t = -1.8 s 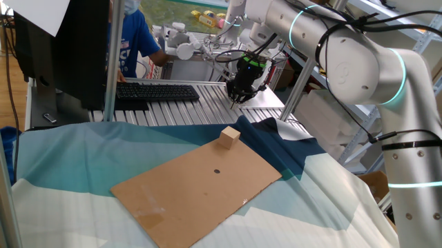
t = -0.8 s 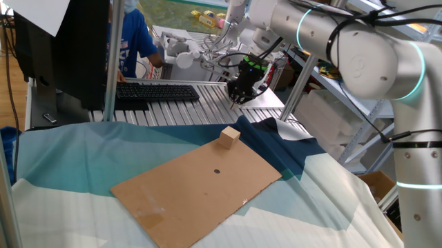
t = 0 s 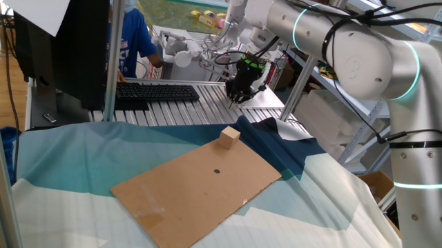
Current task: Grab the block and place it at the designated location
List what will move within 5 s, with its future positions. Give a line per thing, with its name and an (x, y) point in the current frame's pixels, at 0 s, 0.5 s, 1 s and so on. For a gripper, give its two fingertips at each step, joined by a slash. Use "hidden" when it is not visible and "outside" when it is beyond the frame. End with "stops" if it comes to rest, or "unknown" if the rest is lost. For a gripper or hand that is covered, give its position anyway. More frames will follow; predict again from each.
black two-finger gripper: (229, 107)/(230, 108) (228, 108)/(229, 109) (230, 108)/(232, 109) (233, 109)/(235, 110) (235, 110)/(236, 111) (235, 109)/(237, 110) (238, 110)/(239, 111) (239, 110)/(241, 110) (241, 110)/(242, 111) (242, 111)/(244, 111) (245, 109)/(246, 110)

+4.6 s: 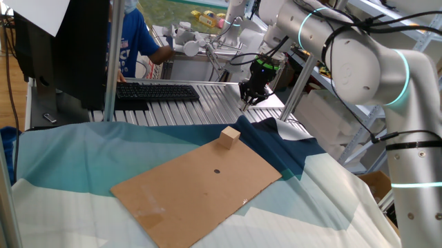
black two-finger gripper: (242, 110)/(244, 111) (245, 109)/(247, 110) (245, 109)/(247, 110) (246, 110)/(247, 111) (246, 110)/(247, 110) (245, 111)/(246, 112) (244, 112)/(245, 113) (243, 114)/(244, 115) (242, 118)/(243, 118) stops

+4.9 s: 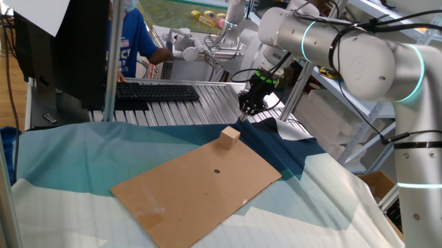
black two-finger gripper: (241, 121)/(242, 121) (241, 121)/(242, 121) (241, 121)/(242, 121) (240, 119)/(242, 120) (240, 119)/(242, 120) (241, 121)/(242, 122) (240, 121)/(241, 122) (238, 122)/(241, 124) (236, 123)/(241, 126) (234, 123)/(242, 127) (232, 124)/(243, 130)

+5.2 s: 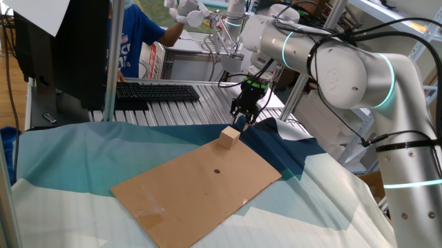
black two-finger gripper: (231, 124)/(244, 131) (230, 124)/(244, 132) (229, 124)/(245, 133) (227, 124)/(245, 134) (227, 124)/(245, 134) (227, 124)/(245, 134) (226, 125)/(244, 136) (224, 129)/(241, 140) stops

